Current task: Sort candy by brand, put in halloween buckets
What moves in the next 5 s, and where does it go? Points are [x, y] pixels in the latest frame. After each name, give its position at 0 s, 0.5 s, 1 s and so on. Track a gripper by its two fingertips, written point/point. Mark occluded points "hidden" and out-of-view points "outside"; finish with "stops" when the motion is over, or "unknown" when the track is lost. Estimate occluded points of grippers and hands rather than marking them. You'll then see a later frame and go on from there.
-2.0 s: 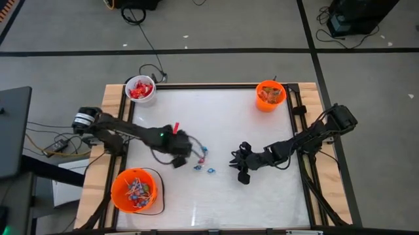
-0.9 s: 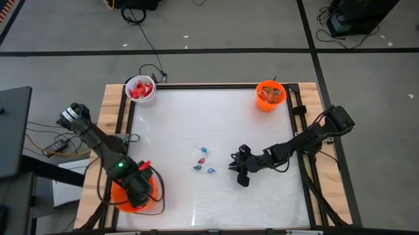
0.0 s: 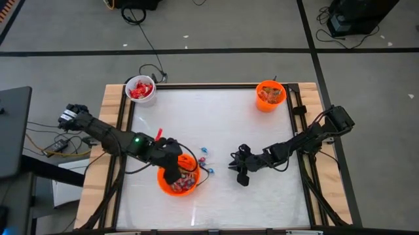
large orange bucket: [179, 175] [168, 174] [136, 173] stops
blue lollipop: [204, 149] [204, 149] [204, 149] [204, 149] hidden hidden hidden hidden hidden hidden [195, 140]
robot's left gripper: [177, 161]/[180, 167] [160, 175]/[163, 181] [131, 186]/[134, 192] [167, 159]/[170, 165] [211, 154]/[211, 159] [203, 146]/[203, 151] [196, 148]/[197, 152] [200, 142]/[201, 145] [200, 146]/[200, 151] [202, 149]/[202, 150] [189, 143]/[190, 143]

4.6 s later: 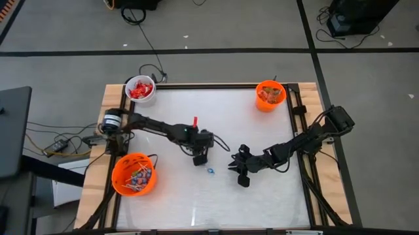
blue lollipop: hidden [187, 142] [165, 149] hidden hidden hidden hidden hidden hidden hidden hidden
robot's left gripper: [202, 148]/[202, 148] [179, 149]/[179, 150] [148, 164]/[149, 165] [132, 164]/[135, 168] [175, 144]/[179, 148] [209, 156]/[210, 163] [205, 161]/[206, 167] [203, 165]/[203, 169] [186, 163]/[187, 166] [172, 165]/[172, 169] [159, 165]/[160, 170]

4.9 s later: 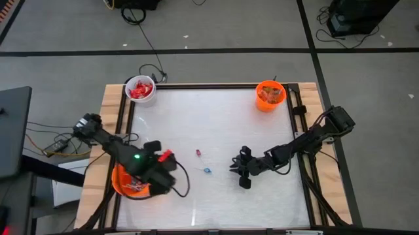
robot's left gripper: [162, 166]/[163, 171] [138, 163]/[140, 167] [138, 162]/[140, 166] [142, 168]/[145, 173] [168, 144]/[173, 149] [197, 147]/[198, 153] [202, 155]/[200, 161] [202, 159]/[202, 159] [199, 154]/[199, 154] [160, 157]/[160, 157] [147, 172]/[147, 173]

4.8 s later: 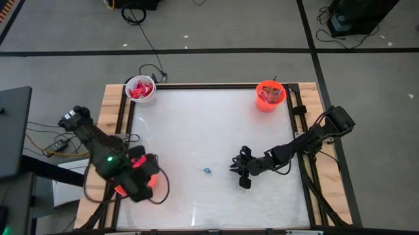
large orange bucket: [134, 174] [134, 174] [134, 174] [134, 174] [134, 174] [134, 174] [134, 174] [134, 174] [134, 174] [134, 174] [181, 152]
robot's left gripper: [153, 173]/[153, 173] [151, 162]/[152, 166] [184, 159]/[185, 163] [205, 159]/[206, 167] [212, 165]/[212, 174] [209, 166]/[209, 174] [204, 170]/[204, 174] [159, 152]/[161, 156] [142, 167]/[144, 170] [146, 165]/[149, 173] [166, 141]/[170, 150]
robot's right gripper: [230, 171]/[230, 167] [230, 171]/[230, 167] [230, 170]/[230, 167] [230, 171]/[230, 167] [230, 170]/[230, 167] [230, 170]/[230, 167] [230, 169]/[230, 166] [229, 167]/[230, 164] [228, 161]/[229, 158] [226, 160]/[226, 156] [239, 141]/[239, 141]

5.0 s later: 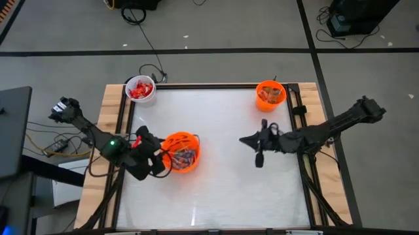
large orange bucket: [181, 152] [181, 152] [181, 152] [180, 153] [180, 165] [179, 172] stops
robot's left gripper: [166, 141]/[170, 150] [183, 126]/[187, 136] [203, 117]/[206, 125] [197, 116]/[201, 123] [182, 135]/[186, 142] [174, 133]/[177, 141] [171, 131]/[173, 134] [171, 131]/[172, 133] [170, 130]/[170, 131] [167, 129]/[167, 130] [166, 129]/[166, 129]
robot's right gripper: [239, 141]/[239, 141] [244, 132]/[244, 132] [242, 135]/[243, 135] [241, 138]/[241, 137] [241, 139]/[241, 138] [241, 139]/[241, 138] [244, 135]/[244, 134] [255, 131]/[255, 131] [264, 132]/[264, 132] [266, 134]/[266, 133] [265, 136]/[265, 135]

